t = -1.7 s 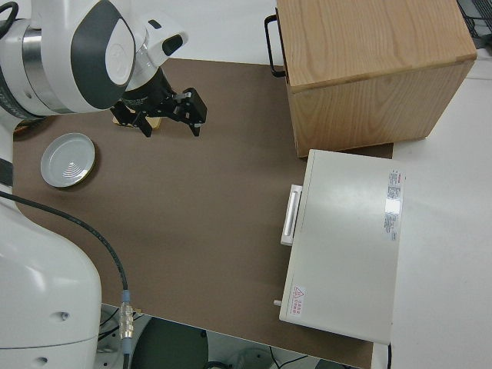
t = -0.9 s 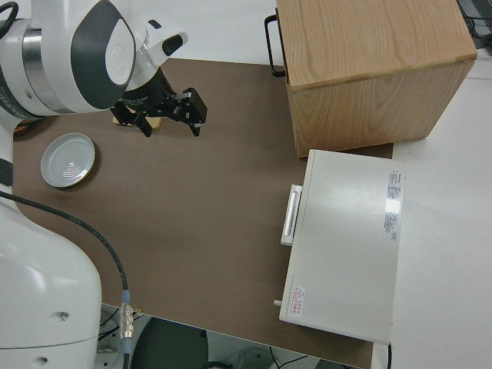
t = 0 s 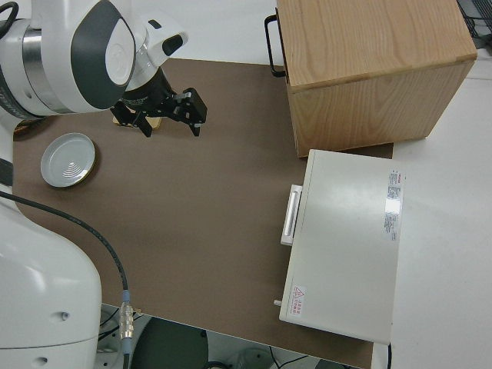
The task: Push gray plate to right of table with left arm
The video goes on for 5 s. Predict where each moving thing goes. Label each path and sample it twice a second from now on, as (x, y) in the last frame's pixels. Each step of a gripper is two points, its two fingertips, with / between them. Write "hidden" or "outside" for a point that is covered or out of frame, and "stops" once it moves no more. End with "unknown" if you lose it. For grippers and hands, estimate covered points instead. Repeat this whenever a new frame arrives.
gray plate: (68, 160) (68, 160) (68, 160) (68, 160) (68, 160) (67, 161) (66, 163) (68, 165) (78, 168) (87, 172) (99, 178)
left gripper: outside outside outside outside (48, 167)/(25, 171) (47, 167)/(31, 171) (45, 168)/(37, 171) (47, 170)/(44, 172) (55, 174)/(53, 177) (64, 179)/(62, 181) (76, 186)/(74, 189)

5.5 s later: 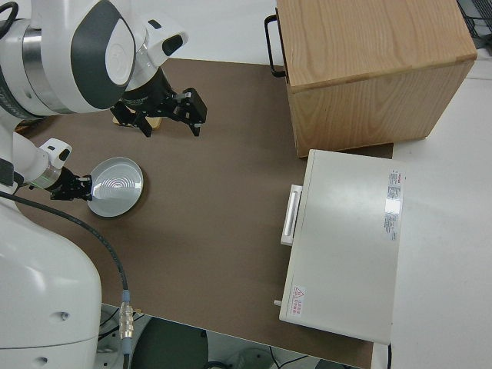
gray plate: (115, 187) (133, 191) (150, 195) (158, 195) (168, 197) (184, 201) stops
left gripper: (91, 198)/(89, 200) (110, 205)/(108, 207) (128, 211)/(126, 213) (137, 213)/(135, 215) (148, 215)/(146, 217) (164, 220)/(160, 222) (169, 215)/(152, 227) (168, 209)/(140, 226) (140, 191)/(108, 204) (112, 174)/(76, 183) outside

